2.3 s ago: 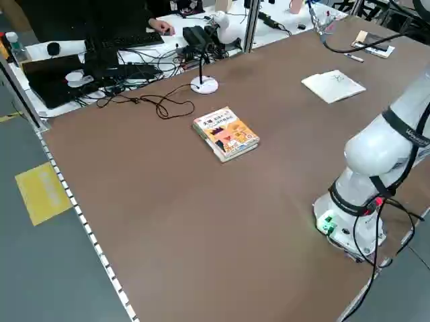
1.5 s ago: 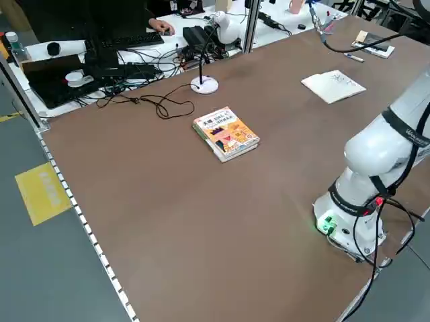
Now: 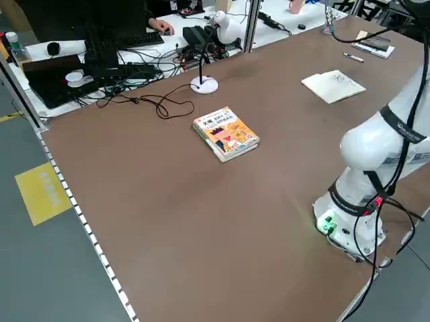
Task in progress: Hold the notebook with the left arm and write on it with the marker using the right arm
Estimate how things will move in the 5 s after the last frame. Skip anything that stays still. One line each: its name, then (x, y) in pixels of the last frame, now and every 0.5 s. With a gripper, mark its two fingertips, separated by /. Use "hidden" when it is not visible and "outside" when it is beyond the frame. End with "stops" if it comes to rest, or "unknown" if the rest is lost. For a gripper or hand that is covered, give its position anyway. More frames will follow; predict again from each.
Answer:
left gripper: outside outside (327, 21)/(330, 22) (327, 27)/(330, 28) (328, 38)/(330, 39) (328, 48)/(331, 50) (325, 57)/(328, 58) (322, 65)/(324, 66) (319, 70)/(321, 72) (316, 73)/(318, 75) (313, 77)/(315, 78)

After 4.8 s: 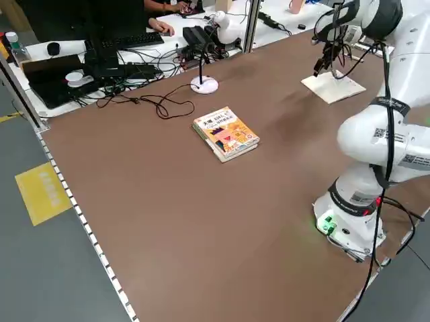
left gripper: (314, 75)/(316, 76) (311, 79)/(314, 81) (309, 83)/(311, 84) (307, 85)/(309, 86) (305, 87)/(307, 88) (303, 88)/(306, 90) stops

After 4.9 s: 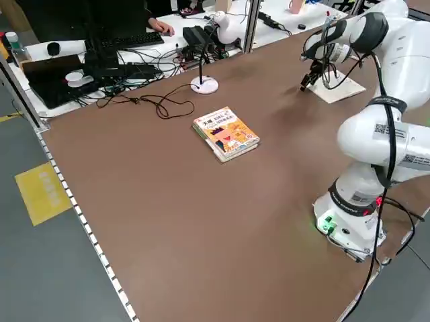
right gripper: outside outside outside outside (356, 43)/(364, 38) (354, 48)/(362, 43) (352, 53)/(360, 48) (350, 57)/(359, 52) (350, 59)/(358, 53) stops

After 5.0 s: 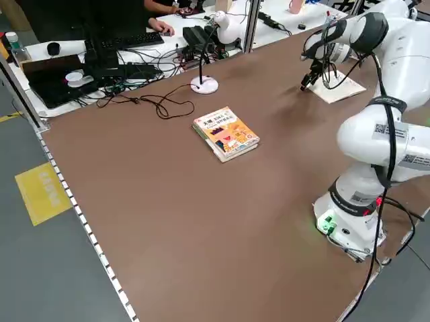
right gripper: (349, 60)/(357, 55) (351, 59)/(356, 56) (352, 59)/(355, 56) (352, 58)/(355, 56) (352, 58)/(355, 56) (352, 58)/(355, 55) (352, 56)/(355, 54) (353, 53)/(356, 51) stops

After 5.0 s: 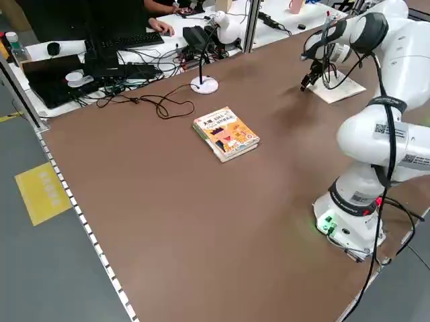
marker pen: hidden hidden (348, 62) (346, 64) (345, 66) (343, 69) (343, 70) stops
right gripper: (352, 52)/(355, 50) (349, 58)/(352, 56) (346, 63)/(349, 61) (345, 65)/(347, 63) (343, 67)/(345, 66) (341, 69)/(344, 68) (341, 70)/(344, 69) stops

